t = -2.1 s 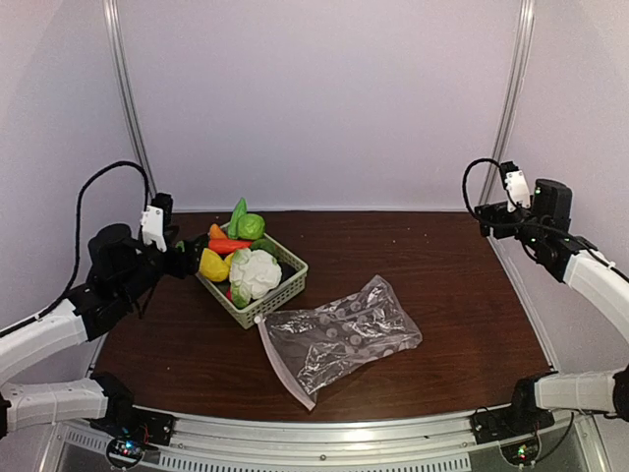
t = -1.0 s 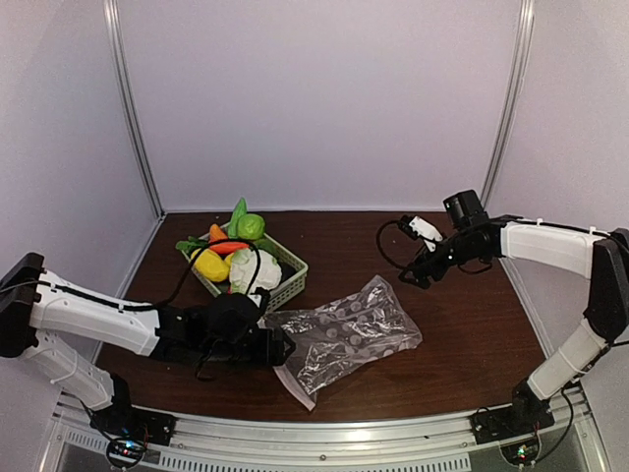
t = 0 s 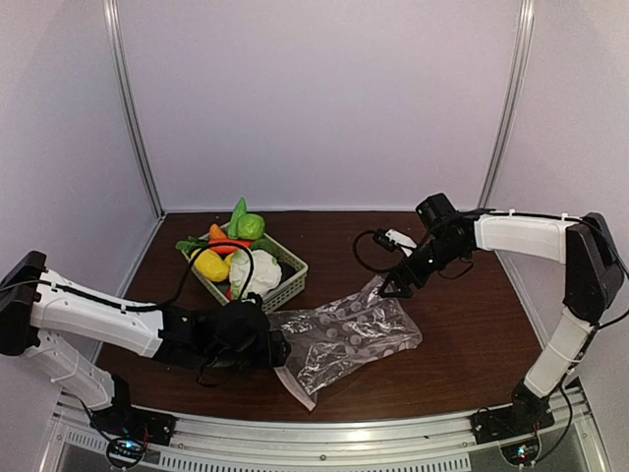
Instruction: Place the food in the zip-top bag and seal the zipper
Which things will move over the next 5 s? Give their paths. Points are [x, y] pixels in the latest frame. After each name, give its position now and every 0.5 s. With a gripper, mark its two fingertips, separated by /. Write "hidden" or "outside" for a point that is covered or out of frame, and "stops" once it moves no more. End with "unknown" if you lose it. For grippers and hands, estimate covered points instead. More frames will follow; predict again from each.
clear zip-top bag: [338, 337] [352, 331] [367, 315] [375, 306] [375, 306] [374, 306] [374, 305] [378, 302] [382, 283] [384, 265] [387, 262]
robot's left gripper: [261, 351]/[289, 347] [284, 346]/[301, 343] [311, 334]/[331, 327] [312, 335]/[337, 324] [318, 335]/[338, 324] [319, 334]/[339, 318] [318, 337]/[333, 322] [333, 314]/[333, 314] [344, 293]/[344, 293] [362, 240]/[362, 240] [368, 252]/[368, 252]
robot's right gripper: [380, 295]/[394, 277] [383, 285]/[386, 282] [405, 266]/[405, 266] [406, 262]/[406, 262] [406, 261]/[406, 261] [406, 263]/[406, 263] [407, 263]/[407, 263] [413, 266]/[413, 266] [420, 249]/[427, 251] [427, 209]/[440, 197] [399, 259]/[410, 240]

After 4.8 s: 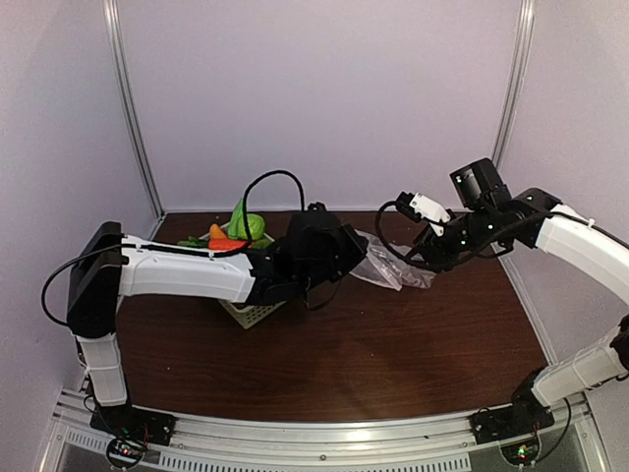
clear zip-top bag: [385, 262] [391, 262] [395, 261] [396, 256] [397, 250] [396, 247] [393, 247] [391, 248] [389, 250] [386, 250] [381, 255]
yellow toy corn: hidden hidden [209, 265] [209, 265] [209, 265] [209, 265] [209, 265] [209, 265] [208, 262] [238, 227] [308, 197]
robot's left gripper: [365, 241]/[365, 241] [372, 246]/[372, 246] [374, 243]/[374, 243] [375, 246]/[378, 241] [324, 232]/[349, 220] [231, 222]/[268, 221] [194, 251]/[223, 241] [192, 273]/[219, 260] [201, 266]/[218, 257] [206, 229]/[224, 220] [323, 199]/[340, 197]
robot's right gripper: [405, 260]/[415, 244] [387, 265]/[400, 243] [380, 273]/[397, 248] [388, 255]/[390, 253] [398, 245]/[398, 245] [396, 236]/[396, 236] [395, 237]/[395, 237] [393, 239]/[393, 239] [392, 247]/[393, 246] [392, 248]/[392, 247] [383, 225]/[383, 225]

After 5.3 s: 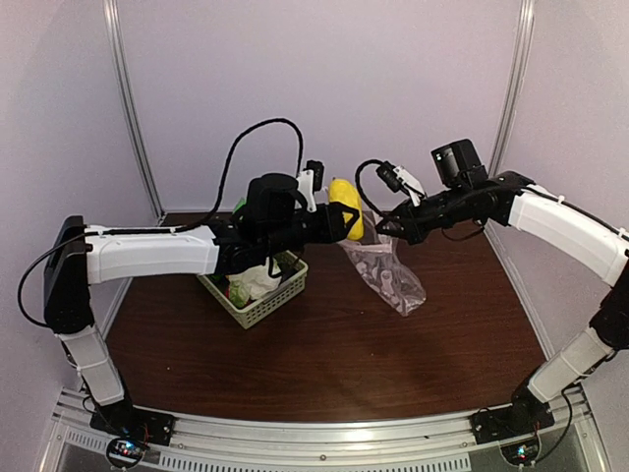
clear zip-top bag: [380, 263] [385, 251] [389, 243] [393, 243] [395, 244] stops
yellow toy corn: [346, 208] [372, 241] [391, 260] [397, 257] [400, 255] [402, 255] [403, 256] stops
robot's left gripper: [338, 215]/[356, 214] [337, 202]/[367, 196] [259, 184]/[297, 179] [192, 249]/[222, 238] [191, 255]/[211, 238] [199, 247]/[211, 233] [196, 220]/[197, 219] [184, 204]/[195, 191] [191, 246]/[205, 227] [196, 250]/[208, 234] [200, 241]/[202, 237]
robot's right gripper: [378, 229]/[378, 229] [384, 220]/[384, 220] [408, 207]/[408, 207] [405, 224]/[405, 224] [404, 227]/[404, 227] stops

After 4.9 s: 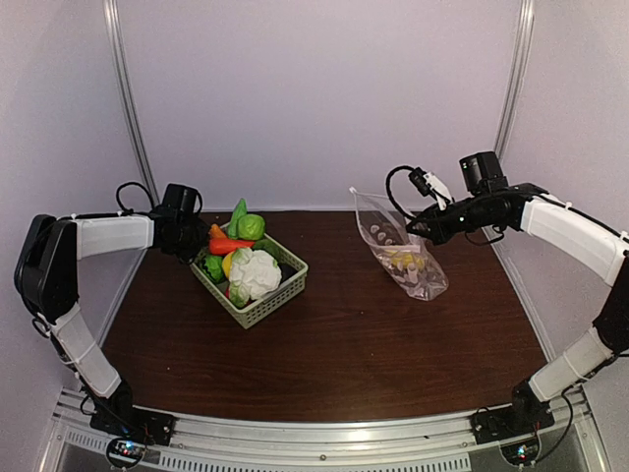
clear zip-top bag: [399, 246] [399, 246] [399, 246] [395, 245] [393, 245] [392, 246] [387, 245] [380, 248] [389, 239] [392, 246] [391, 248]
yellow toy corn: [405, 261] [405, 261] [405, 261] [403, 260] [401, 261] [400, 262] [393, 266] [379, 275] [396, 274] [406, 269] [406, 269]
toy carrot with green leaves: [219, 245] [216, 239] [188, 189] [266, 154] [333, 152] [346, 152] [355, 152] [364, 201] [378, 248] [388, 259] [389, 260]
robot's left gripper: [200, 242]/[203, 238] [198, 234]/[198, 234] [174, 164]/[174, 164] [259, 130]/[259, 130] [333, 131]/[333, 131] [346, 119]/[346, 119] [353, 123]/[353, 123] [359, 162]/[364, 157] [311, 147]/[342, 133] [224, 218]/[257, 214] [198, 234]/[223, 226]
robot's right gripper: [408, 229]/[409, 229] [409, 229]/[409, 229] [408, 229]/[408, 229] [403, 224]/[403, 224] [401, 224]/[401, 224] [400, 224]/[400, 224] [398, 217]/[398, 217] [396, 209]/[396, 209] [406, 204]/[406, 204] [410, 219]/[410, 219] [408, 220]/[408, 220]

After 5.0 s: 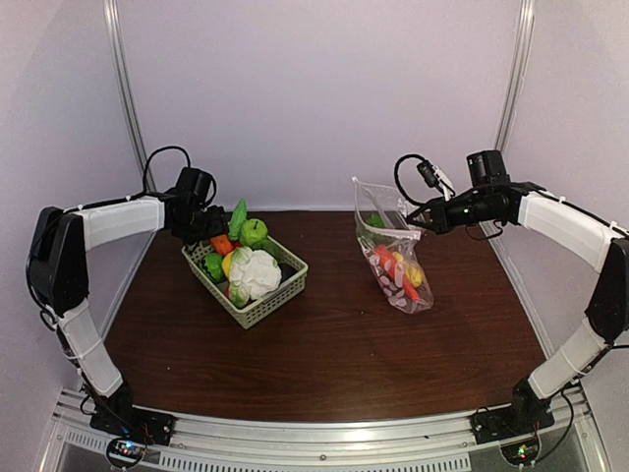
yellow toy corn: [406, 269] [407, 268] [407, 267] [407, 267] [407, 268] [400, 272] [394, 276] [395, 279] [418, 274] stops
toy carrot with green leaves: [389, 260] [396, 269] [397, 269] [397, 269] [396, 268] [386, 268] [378, 269] [380, 273] [404, 272] [404, 278] [406, 279]
orange-red toy mango: [221, 240] [221, 240] [220, 239] [204, 211] [288, 169] [337, 185] [371, 200] [377, 254] [401, 253] [398, 260] [397, 260]
green toy cucumber: [237, 220] [237, 220] [237, 220] [229, 234] [228, 235] hidden hidden [228, 235] stops
robot's left gripper: [200, 236]/[224, 227] [208, 239]/[228, 229] [211, 237]/[220, 232] [193, 201]/[204, 196] [288, 153]/[299, 152] [358, 168]/[368, 168] [357, 186]/[375, 187] [331, 150]/[364, 153] [240, 204]/[271, 201] [235, 225]/[268, 222] [239, 237]/[265, 236]
robot's right gripper: [408, 221]/[408, 221] [410, 224]/[410, 224] [411, 224]/[411, 224] [411, 224]/[411, 224] [405, 220]/[405, 220] [391, 218]/[391, 218] [391, 211]/[391, 211] [404, 199]/[404, 199] [406, 213]/[406, 213] [404, 225]/[404, 225] [404, 227]/[404, 227]

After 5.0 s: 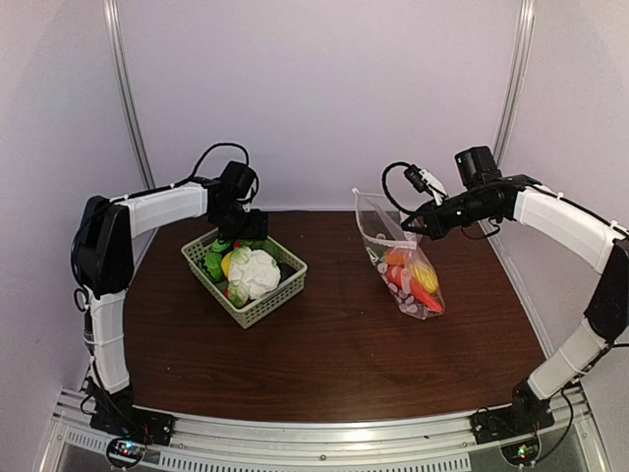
yellow toy corn: [422, 274] [423, 274] [423, 274] [422, 279] [422, 286] [417, 289] [418, 289] stops
orange-red toy mango: [397, 260] [398, 260] [398, 260] [398, 262] [398, 264] [395, 269] stops
green toy apple: [253, 233] [246, 208] [339, 175] [369, 193] [380, 207] [388, 245] [388, 245] [384, 251] stops
robot's left gripper: [239, 237]/[266, 236] [234, 210]/[260, 207] [327, 178]/[349, 176] [371, 214]/[391, 211] [366, 212]/[391, 207] [363, 205]/[391, 202] [260, 181]/[295, 181] [229, 251]/[263, 259] [230, 268]/[261, 273] [236, 269]/[260, 272] [234, 266]/[253, 268]

